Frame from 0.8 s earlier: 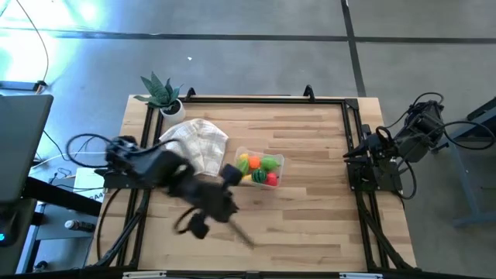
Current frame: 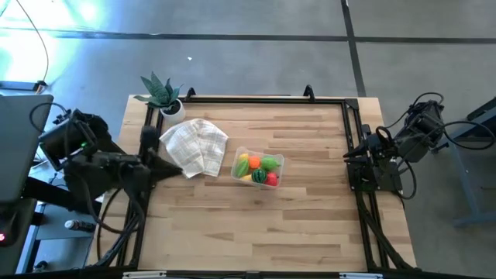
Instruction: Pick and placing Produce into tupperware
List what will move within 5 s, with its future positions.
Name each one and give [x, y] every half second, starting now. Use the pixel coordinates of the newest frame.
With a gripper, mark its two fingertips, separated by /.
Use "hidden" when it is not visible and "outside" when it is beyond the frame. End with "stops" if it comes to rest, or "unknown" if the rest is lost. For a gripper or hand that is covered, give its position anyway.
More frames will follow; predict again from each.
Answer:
robot's left gripper: [184, 170]/[184, 172] [176, 159]/[175, 161] [163, 138]/[163, 139] [136, 127]/[137, 129] [187, 143]/[187, 143] [237, 105]/[237, 105] [188, 109]/[189, 109] [173, 115]/[173, 115] [171, 115]/[171, 115] [181, 127]/[181, 127] [192, 140]/[192, 140]
robot's right gripper: [343, 161]/[343, 157] [341, 153]/[341, 150] [344, 134]/[343, 132] [362, 138]/[360, 136] [363, 140]/[360, 137] [364, 142]/[361, 139] [372, 126]/[370, 124] [358, 141]/[356, 139] [337, 157]/[336, 155] [338, 169]/[337, 167] [331, 176]/[329, 175]

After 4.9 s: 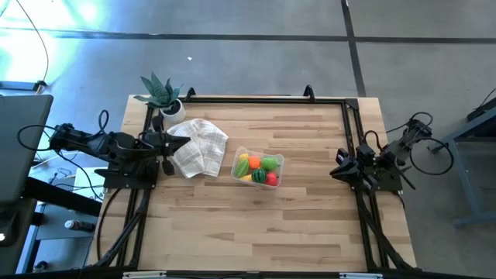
robot's left gripper: [191, 139]/[191, 139] [196, 144]/[196, 144] [185, 136]/[185, 136] [189, 143]/[189, 143] [195, 155]/[195, 155] stops
robot's right gripper: [331, 176]/[330, 174] [329, 179]/[327, 178] [328, 179]/[326, 178] [326, 176]/[324, 174] [320, 174]/[319, 172] [315, 170]/[315, 168] stops

